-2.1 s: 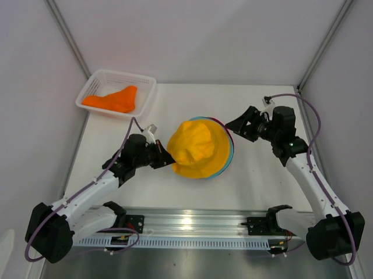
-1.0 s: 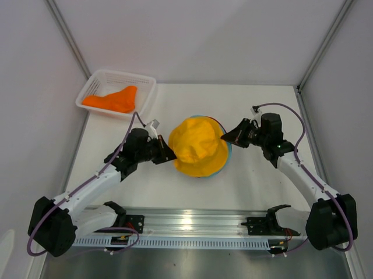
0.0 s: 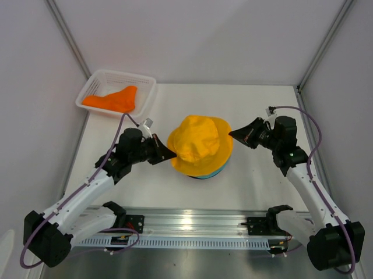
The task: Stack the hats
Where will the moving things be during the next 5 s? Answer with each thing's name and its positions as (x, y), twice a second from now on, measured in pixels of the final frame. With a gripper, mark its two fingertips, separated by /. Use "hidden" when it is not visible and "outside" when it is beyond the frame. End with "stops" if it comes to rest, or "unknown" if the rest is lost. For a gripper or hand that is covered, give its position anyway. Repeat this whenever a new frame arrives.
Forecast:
robot's left gripper: (175, 155)/(175, 155) (179, 153)/(179, 153) (183, 152)/(183, 152) (165, 150)/(175, 148) (162, 123)/(172, 120) (177, 120)/(185, 117) (183, 125)/(185, 124) (185, 131)/(185, 131) (184, 136)/(184, 136) (152, 113)/(168, 106) (110, 85)/(127, 74)
robot's right gripper: (230, 133)/(230, 133) (229, 136)/(229, 136) (228, 140)/(228, 140) (230, 136)/(230, 136) (223, 135)/(223, 135) (223, 131)/(223, 131) (222, 130)/(222, 130) (223, 130)/(223, 130) (225, 127)/(225, 127) (237, 95)/(252, 101) (221, 117)/(236, 117)

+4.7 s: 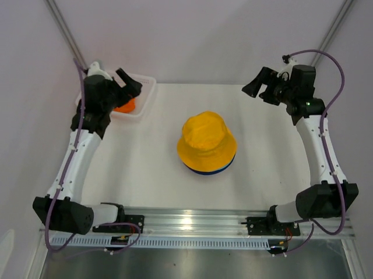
orange bucket hat: (114, 101) (114, 101) (114, 101) (115, 101) (114, 102) (114, 102) (121, 86) (133, 81) (146, 94) (159, 107) (164, 107)
robot's left gripper: (124, 95)/(141, 85) (113, 88)/(129, 79) (119, 97)/(136, 94) (120, 106)/(136, 102) (119, 115)/(134, 113) (127, 116)/(127, 116) (119, 85)/(119, 85) (155, 86)/(155, 86) (161, 102)/(161, 102) (164, 106)/(164, 106) (161, 103)/(161, 103)
robot's right gripper: (243, 89)/(259, 94) (219, 132)/(234, 133) (235, 104)/(252, 106) (247, 87)/(264, 90) (244, 86)/(261, 89) (245, 86)/(262, 90) (232, 89)/(248, 90) (200, 88)/(211, 79) (189, 85)/(196, 73) (175, 90)/(181, 79) (173, 99)/(173, 99)

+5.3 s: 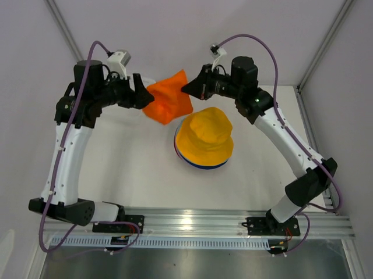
orange bucket hat: (168, 99) (186, 98) (177, 97) (172, 97) (174, 99) (175, 97) (181, 99) (198, 110) (209, 125) (216, 137) (216, 138)
robot's left gripper: (138, 94)/(153, 97) (119, 118)/(137, 112) (140, 119)/(156, 114) (150, 113)/(168, 115) (163, 117)/(163, 117) (165, 110)/(165, 110) (192, 120)/(192, 120) (204, 137)/(204, 137) (211, 156)/(211, 156) (213, 160)/(217, 173) (157, 127)/(170, 126)
robot's right gripper: (182, 89)/(182, 89) (196, 93)/(196, 93) (189, 85)/(189, 85) (168, 85)/(168, 85) (174, 87)/(174, 87) (181, 82)/(181, 82) (199, 91)/(199, 91) (221, 108)/(221, 108) (229, 132)/(229, 132) (239, 135)/(239, 135) (238, 135)/(238, 135)

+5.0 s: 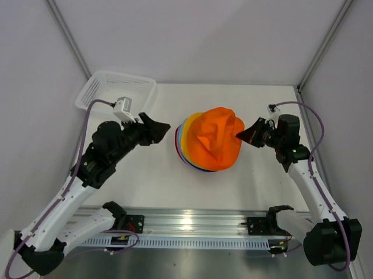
yellow bucket hat: (208, 139) (208, 138) (208, 138) (208, 138) (207, 137) (207, 137) (206, 134) (203, 131) stops
orange bucket hat: (216, 138) (215, 137) (215, 137) (216, 135) (216, 129) (220, 138) (214, 136) (209, 130) (208, 126) (205, 127) (203, 128)
teal bucket hat: (205, 141) (206, 140) (206, 140) (206, 139) (205, 138) (205, 138) (203, 136) (201, 133) stops
dark blue bucket hat: (206, 143) (206, 142) (206, 142) (206, 141) (205, 140) (205, 140) (204, 137) (202, 134) stops
red bucket hat: (203, 141) (203, 141) (203, 141) (203, 141) (202, 139) (203, 139) (201, 137) (198, 134) stops
lavender bucket hat: (204, 141) (205, 141) (205, 141) (204, 140) (203, 139) (204, 139) (202, 137) (200, 134) stops
robot's left gripper: (158, 126)/(170, 125) (183, 142)/(189, 134) (188, 139)/(192, 130) (191, 134)/(191, 134) (188, 117)/(188, 117) (193, 133)/(193, 133) (183, 131)/(183, 131) (182, 123)/(182, 123) (175, 120)/(175, 120) (176, 125)/(176, 125) (176, 129)/(176, 129)
robot's right gripper: (238, 135)/(238, 135) (236, 132)/(236, 132) (236, 132)/(236, 132) (235, 131)/(235, 131) (237, 125)/(237, 125) (243, 135)/(243, 135) (238, 141)/(238, 141) (235, 128)/(235, 128) (235, 124)/(235, 124) (229, 128)/(229, 128) (226, 126)/(229, 130)

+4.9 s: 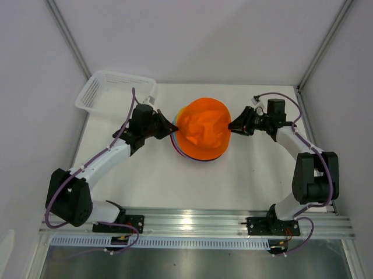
yellow bucket hat: (203, 131) (203, 130) (203, 130) (202, 129) (202, 129) (201, 129) (198, 134) (195, 136) (193, 137) stops
orange bucket hat: (203, 128) (203, 128) (203, 128) (203, 127) (203, 126) (203, 125) (200, 129) (197, 131) (194, 133) stops
teal bucket hat: (200, 132) (200, 132) (200, 131) (200, 130) (199, 130) (198, 131) (196, 135) (193, 137) (191, 139) stops
dark blue bucket hat: (201, 133) (201, 133) (200, 132) (200, 132) (200, 131) (199, 132) (196, 137) (194, 138) stops
red bucket hat: (198, 133) (198, 133) (198, 133) (198, 132) (197, 132) (196, 132) (193, 137) (191, 140) (189, 141) stops
lavender bucket hat: (199, 133) (199, 133) (199, 132) (199, 132) (198, 131) (197, 132) (195, 137) (192, 139) (190, 140) stops
robot's left gripper: (177, 129)/(177, 129) (175, 130)/(175, 130) (176, 125)/(176, 125) (177, 124)/(177, 124) (177, 122)/(177, 122) (175, 122)/(175, 122) (172, 127)/(172, 127) (166, 138)/(166, 138) (169, 145)/(169, 145) stops
robot's right gripper: (226, 127)/(228, 129) (230, 116)/(233, 119) (228, 101)/(231, 105) (218, 102)/(219, 104) (219, 105)/(219, 105) (212, 117)/(212, 117) (210, 122)/(211, 122) (235, 99)/(244, 109) (223, 126)/(231, 137) (221, 120)/(226, 128) (217, 126)/(217, 126)

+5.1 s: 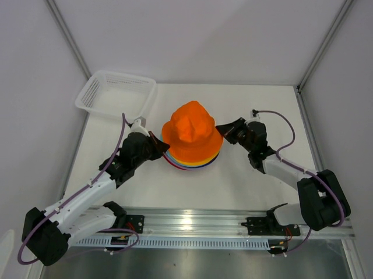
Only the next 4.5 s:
yellow bucket hat: (192, 138) (191, 139) (190, 139) (190, 139) (190, 139) (188, 140) (185, 140) stops
orange bucket hat: (192, 133) (190, 134) (190, 134) (190, 134) (190, 135) (188, 135) stops
teal bucket hat: (191, 139) (188, 140) (187, 141) (187, 141) (187, 141) (186, 141) (183, 142) stops
dark blue bucket hat: (191, 139) (190, 141) (189, 141) (189, 142) (189, 142) (187, 142) (184, 142) stops
red bucket hat: (188, 142) (187, 143) (186, 144) (186, 144) (186, 144) (184, 144) (180, 144) stops
lavender bucket hat: (189, 141) (188, 142) (187, 143) (186, 143) (186, 143) (185, 143) (181, 143) stops
robot's left gripper: (168, 145)/(168, 145) (167, 146)/(167, 146) (164, 147)/(164, 147) (166, 149)/(166, 149) (166, 150)/(166, 150) (166, 149)/(166, 149) (164, 148)/(165, 148) (141, 129)/(150, 123) (159, 132)/(164, 128) (156, 134)/(162, 130)
robot's right gripper: (216, 127)/(216, 127) (213, 138)/(213, 138) (224, 121)/(231, 127) (216, 129)/(221, 136) (215, 126)/(216, 129) (213, 132)/(213, 132) (208, 134)/(208, 134) stops

